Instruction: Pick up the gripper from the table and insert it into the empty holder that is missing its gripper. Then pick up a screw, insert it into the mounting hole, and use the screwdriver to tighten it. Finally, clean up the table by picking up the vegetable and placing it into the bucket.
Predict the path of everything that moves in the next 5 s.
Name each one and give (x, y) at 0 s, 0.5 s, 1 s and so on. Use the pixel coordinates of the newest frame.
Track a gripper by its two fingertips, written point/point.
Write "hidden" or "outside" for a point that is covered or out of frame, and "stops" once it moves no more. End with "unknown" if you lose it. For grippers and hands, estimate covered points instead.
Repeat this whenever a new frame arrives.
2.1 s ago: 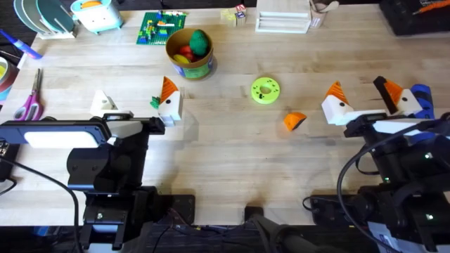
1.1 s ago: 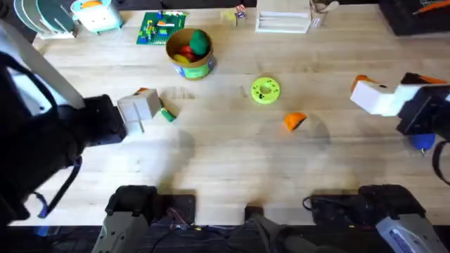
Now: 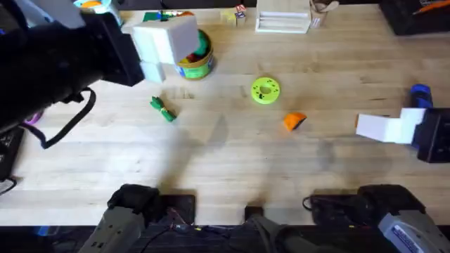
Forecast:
left gripper: (144, 35)/(188, 13) (160, 43)/(214, 46) (176, 50)/(240, 79) (187, 77)/(248, 112) (192, 95)/(247, 128) stops
right gripper: (356, 122)/(385, 120) (356, 123)/(385, 120) (356, 123)/(385, 121) (356, 123)/(385, 121) (356, 123)/(385, 121) (356, 123)/(385, 121) (337, 123)/(367, 120) (305, 122)/(335, 118) (293, 122)/(318, 118) (293, 122)/(309, 120) (288, 120)/(297, 120)

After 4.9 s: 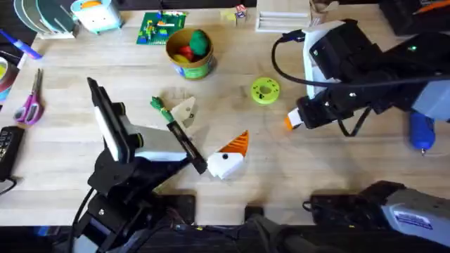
orange gripper finger: (295, 122) (268, 115) (242, 109) (222, 106) (212, 108) (206, 109) (202, 108) (199, 106) (197, 104) stops
left gripper: (194, 97)/(247, 130) (194, 97)/(247, 130) (194, 97)/(247, 130) (194, 97)/(247, 130) (194, 96)/(247, 129) (192, 96)/(246, 128) (190, 95)/(244, 125) (188, 94)/(242, 122) stops
right gripper: (293, 122)/(302, 121) (268, 113)/(275, 116) (242, 105)/(248, 111) (223, 101)/(227, 109) (213, 104)/(218, 112) (207, 105)/(211, 114) (202, 104)/(207, 113) (197, 101)/(202, 110) (192, 99)/(197, 108) stops

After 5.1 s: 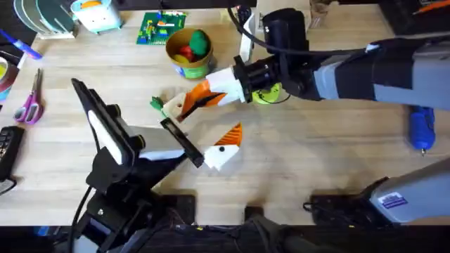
orange gripper finger: (196, 104) (196, 104) (198, 105) (201, 107) (201, 108) (202, 108) (210, 112) (215, 115) stops
left gripper: (186, 93)/(240, 122) (186, 93)/(241, 122) (188, 93)/(243, 125) (197, 95)/(246, 130) (218, 98)/(247, 132) (220, 100)/(247, 134) (229, 108)/(253, 145) (235, 113)/(256, 153) stops
right gripper: (191, 98)/(195, 107) (191, 98)/(195, 107) (192, 97)/(197, 106) (194, 97)/(199, 106) (194, 95)/(201, 107) (195, 94)/(202, 106) (198, 91)/(205, 102) (200, 82)/(207, 96) (224, 83)/(236, 92) (247, 85)/(264, 89) (258, 92)/(276, 89)

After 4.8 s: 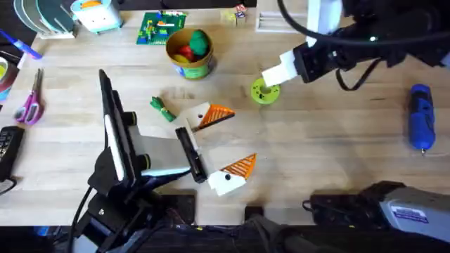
right gripper: (262, 86)/(281, 86) (253, 100)/(270, 93) (256, 99)/(269, 92) (257, 98)/(267, 93) (257, 98)/(267, 93) (258, 97)/(268, 91) (258, 99)/(268, 93) (260, 98)/(266, 94) (261, 97)/(264, 94) (268, 82)/(271, 80) (226, 79)/(231, 77)

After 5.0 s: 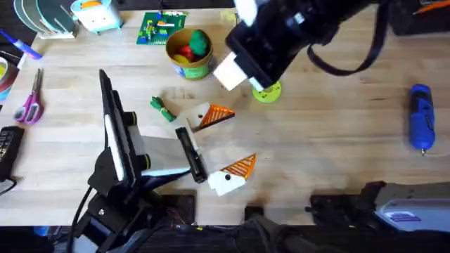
orange gripper finger: (215, 115) (215, 115) (215, 115) (215, 115) (215, 115) (215, 115) (215, 115) (216, 117) (221, 126) (225, 134) (225, 134)
small black screw: hidden hidden hidden hidden hidden hidden (200, 115) (201, 117) (205, 126) (209, 135) (209, 135)
left gripper: (235, 113)/(256, 153) (235, 113)/(256, 153) (235, 113)/(256, 153) (235, 113)/(256, 153) (235, 113)/(256, 153) (235, 113)/(256, 153) (235, 113)/(256, 153) (236, 115)/(255, 151) (239, 122)/(250, 142) (243, 130)/(245, 133) (243, 130)/(245, 133)
right gripper: (226, 79)/(231, 77) (206, 101)/(211, 99) (198, 113)/(202, 111) (195, 118)/(206, 111) (190, 123)/(211, 109) (200, 124)/(231, 103) (266, 117)/(293, 94) (314, 132)/(343, 100) (350, 97)/(379, 84) (386, 63)/(415, 67) (426, 72)/(449, 79)

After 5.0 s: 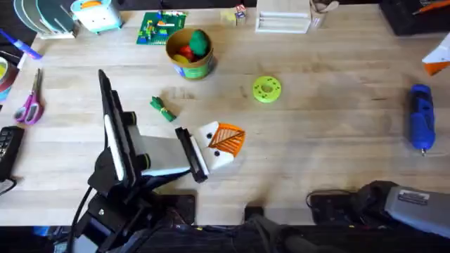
blue electric screwdriver: (422, 118) (422, 118) (422, 118) (422, 118) (422, 118) (422, 114) (437, 86) (400, 36) (308, 17) (235, 43) (217, 53)
right gripper: (426, 72)/(449, 79) (409, 93)/(447, 98) (409, 99)/(446, 105) (398, 104)/(435, 111) (405, 104)/(433, 109) (410, 99)/(435, 105) outside outside outside (221, 14)/(236, 4) (199, 34)/(217, 16)

